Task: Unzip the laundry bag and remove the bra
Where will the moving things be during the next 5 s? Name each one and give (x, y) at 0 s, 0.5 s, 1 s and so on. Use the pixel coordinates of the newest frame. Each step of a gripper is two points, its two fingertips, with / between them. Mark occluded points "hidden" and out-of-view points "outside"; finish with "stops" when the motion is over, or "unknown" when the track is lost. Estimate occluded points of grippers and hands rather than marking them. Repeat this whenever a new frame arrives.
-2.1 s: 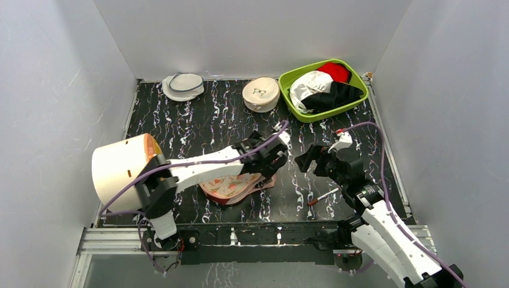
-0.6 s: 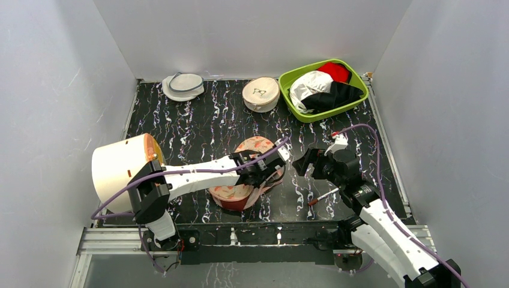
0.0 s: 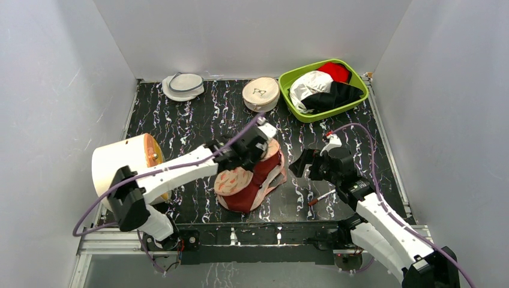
pink patterned laundry bag: (249, 175) (240, 167) (233, 165) stops
dark red bra: (251, 177) (249, 176) (249, 176) (249, 176) (249, 175) (248, 175) (248, 175) (250, 172) (264, 148) (287, 110) (314, 91)
robot's left gripper: (252, 161)/(252, 161) (214, 145)/(216, 145) (195, 131)/(217, 130) (215, 97)/(235, 99) (228, 108)/(247, 119) (226, 106)/(246, 117) (226, 106)/(246, 116) (225, 106)/(246, 116) (225, 106)/(246, 116) (221, 104)/(242, 113) (213, 102)/(236, 109)
robot's right gripper: (290, 166)/(308, 167) (280, 180)/(288, 183) (275, 173)/(281, 177) (273, 165)/(277, 169) (277, 151)/(282, 155) (275, 151)/(280, 155) (272, 154)/(278, 158) (274, 156)/(274, 157) (278, 144)/(278, 144) (291, 110)/(291, 110) (320, 85)/(320, 85)

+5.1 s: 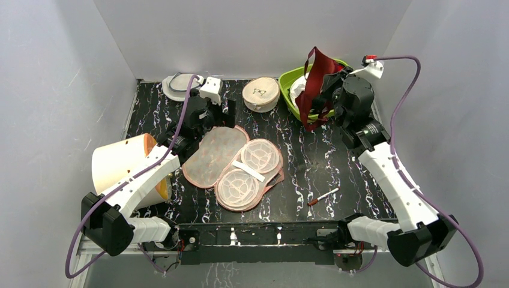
dark red bra: (318, 89) (315, 78) (314, 81) (318, 91) (319, 93) (320, 96) stops
robot's left gripper: (213, 102)/(236, 109) (215, 103)/(238, 110) (215, 103)/(239, 111) (216, 104)/(239, 112) (217, 105)/(240, 113) (217, 105)/(240, 113) (218, 105)/(241, 113) (225, 112)/(246, 120) (228, 133)/(248, 140) (196, 133)/(216, 132) (199, 140)/(209, 139)
robot's right gripper: (327, 75)/(328, 75) (328, 60)/(328, 60) (325, 66)/(325, 66) (335, 88)/(335, 88) (334, 95)/(334, 96) (336, 88)/(343, 95) (319, 110)/(335, 120) (289, 154)/(307, 154) (292, 157)/(311, 154) stops

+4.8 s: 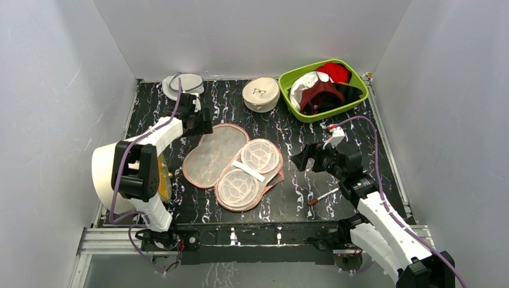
pink patterned laundry bag: (232, 167) (232, 166) (231, 166) (231, 164) (238, 170) (243, 176) stops
robot's left gripper: (197, 133)/(211, 132) (201, 140)/(208, 140) (206, 140)/(206, 140) (212, 130)/(212, 130) (237, 152)/(237, 152) (255, 178)/(266, 182) (252, 165)/(271, 168) (262, 187)/(273, 187) (261, 190)/(276, 192) (225, 118)/(247, 121) (149, 89)/(177, 91)
robot's right gripper: (292, 157)/(310, 155) (292, 157)/(310, 155) (292, 157)/(310, 155) (292, 157)/(310, 155) (292, 157)/(310, 154) (292, 157)/(310, 154) (292, 157)/(310, 154) (292, 157)/(310, 154) (290, 162)/(308, 160) (292, 157)/(310, 156) (327, 112)/(350, 109)

